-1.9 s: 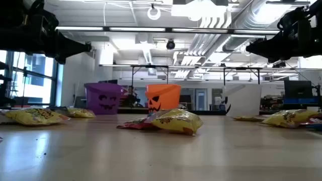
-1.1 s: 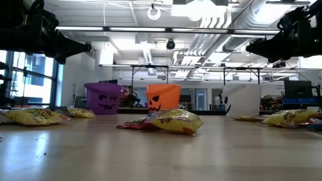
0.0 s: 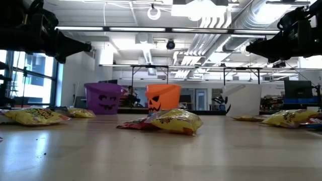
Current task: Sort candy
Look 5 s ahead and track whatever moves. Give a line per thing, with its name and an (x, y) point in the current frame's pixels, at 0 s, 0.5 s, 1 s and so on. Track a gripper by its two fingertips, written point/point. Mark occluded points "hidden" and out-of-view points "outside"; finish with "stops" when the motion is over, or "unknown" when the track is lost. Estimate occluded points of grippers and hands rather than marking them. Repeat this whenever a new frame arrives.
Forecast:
small yellow candy packet: (80, 113) (80, 113) (80, 113) (80, 113) (80, 113) (80, 113) (80, 113) (80, 113) (80, 113) (77, 114) (72, 114)
robot's left gripper: (88, 47)/(88, 47) (88, 32)/(88, 32) (98, 59)/(98, 59) (108, 63)/(108, 63) (112, 71)/(112, 71) (97, 86)/(97, 86) (83, 81)/(83, 81) (73, 92)/(73, 92) (80, 102)/(78, 104) (72, 114)/(68, 115) (75, 105)/(74, 105)

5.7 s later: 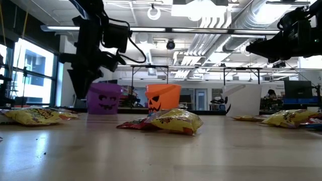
small yellow candy packet: (65, 115) (68, 113) (70, 111) (103, 91) (152, 70) (166, 73) (171, 78) hidden hidden hidden hidden
robot's left gripper: (82, 99)/(79, 99) (74, 116)/(62, 116) (76, 115)/(71, 116) (102, 89)/(102, 89) (160, 57)/(160, 57) (172, 68)/(172, 68) (174, 74)/(174, 74) (167, 78)/(169, 78) (163, 80)/(163, 80) (167, 75)/(167, 75) (172, 70)/(172, 70)
robot's right gripper: (247, 50)/(247, 50) (247, 50)/(247, 50) (247, 50)/(247, 50) (247, 50)/(247, 50) (247, 50)/(247, 50) (247, 50)/(247, 50) (247, 50)/(247, 50) (247, 50)/(247, 50) (247, 49)/(247, 49) (246, 51)/(246, 51) (243, 60)/(243, 60)

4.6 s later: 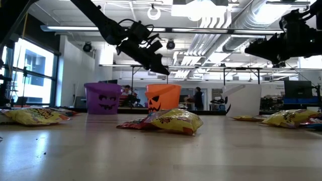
robot's left gripper: (169, 74)/(169, 74) (172, 70)/(172, 70) (166, 69)/(166, 69) (154, 61)/(154, 61) (149, 66)/(149, 66) (149, 66)/(149, 66) (149, 66)/(149, 66) (149, 66)/(149, 66) (149, 67)/(149, 67) (150, 71)/(150, 71) (150, 70)/(150, 70)
robot's right gripper: (245, 52)/(245, 52) (243, 61)/(243, 61) (242, 59)/(242, 59) (245, 64)/(245, 64) (251, 73)/(252, 73) (256, 86)/(261, 89) (260, 100)/(269, 102) (241, 102)/(250, 106) (236, 101)/(242, 105) (238, 89)/(241, 91) (262, 114)/(271, 114)

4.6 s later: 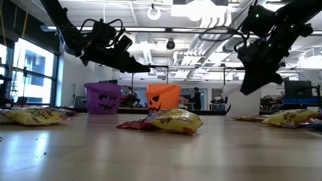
thin dark candy bar: (261, 117) (261, 117) (256, 111) (252, 105) (237, 82) (238, 76) hidden hidden hidden hidden hidden
robot's left gripper: (150, 71)/(150, 71) (150, 70)/(150, 70) (150, 72)/(150, 72) (147, 72)/(147, 72) (144, 68)/(144, 68) (143, 68)/(143, 68) (142, 68)/(142, 68) (144, 67)/(144, 67) (144, 67)/(144, 67) (137, 68)/(137, 68) (139, 66)/(139, 66)
robot's right gripper: (244, 94)/(247, 96) (265, 117)/(275, 116) (266, 122)/(275, 120) (271, 115)/(271, 115) (235, 77)/(235, 77) (249, 74)/(249, 74) (251, 90)/(251, 90) (251, 95)/(251, 95) (248, 85)/(252, 84) (211, 77)/(212, 77) (192, 86)/(192, 86)

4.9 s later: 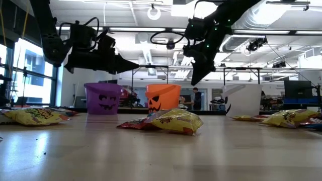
robot's left gripper: (139, 67)/(139, 67) (124, 71)/(124, 71) (118, 78)/(118, 78) (118, 79)/(118, 79) (123, 81)/(123, 81) (134, 88)/(134, 88) (139, 90)/(139, 90) (142, 89)/(141, 88) (147, 94)/(149, 93) (148, 111)/(152, 109) (153, 117)/(156, 115)
robot's right gripper: (192, 85)/(192, 85) (190, 85)/(190, 85) (188, 85)/(188, 85) (188, 85)/(188, 85) (186, 83)/(186, 83) (186, 88)/(186, 88) stops

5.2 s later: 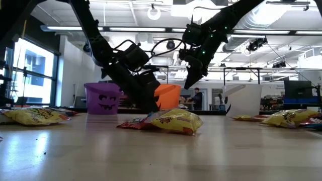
red and white candy packet: (158, 116) (158, 92) (126, 70) (105, 75) hidden hidden hidden hidden hidden hidden hidden
yellow Sour Patch candy packet: (290, 118) (290, 118) (290, 118) (290, 118) (290, 118) (290, 118) (290, 118) (290, 118) (289, 117) (269, 110) (221, 95)
robot's left gripper: (155, 118)/(156, 117) (151, 95)/(151, 95) (118, 63)/(118, 63) (97, 72)/(97, 72) (100, 87)/(100, 87) (106, 77)/(109, 78) (131, 59)/(133, 59) (141, 60)/(143, 59) (140, 63)/(142, 61) (142, 66)/(144, 65) (141, 59)/(141, 58)
robot's right gripper: (186, 88)/(186, 88) (190, 85)/(190, 85) (194, 71)/(194, 71) (191, 67)/(191, 67) (185, 75)/(185, 75) (203, 62)/(203, 62) (250, 71)/(248, 75) (293, 89)/(275, 93) (314, 123)/(288, 113) (277, 93)/(275, 93) (190, 61)/(190, 61)

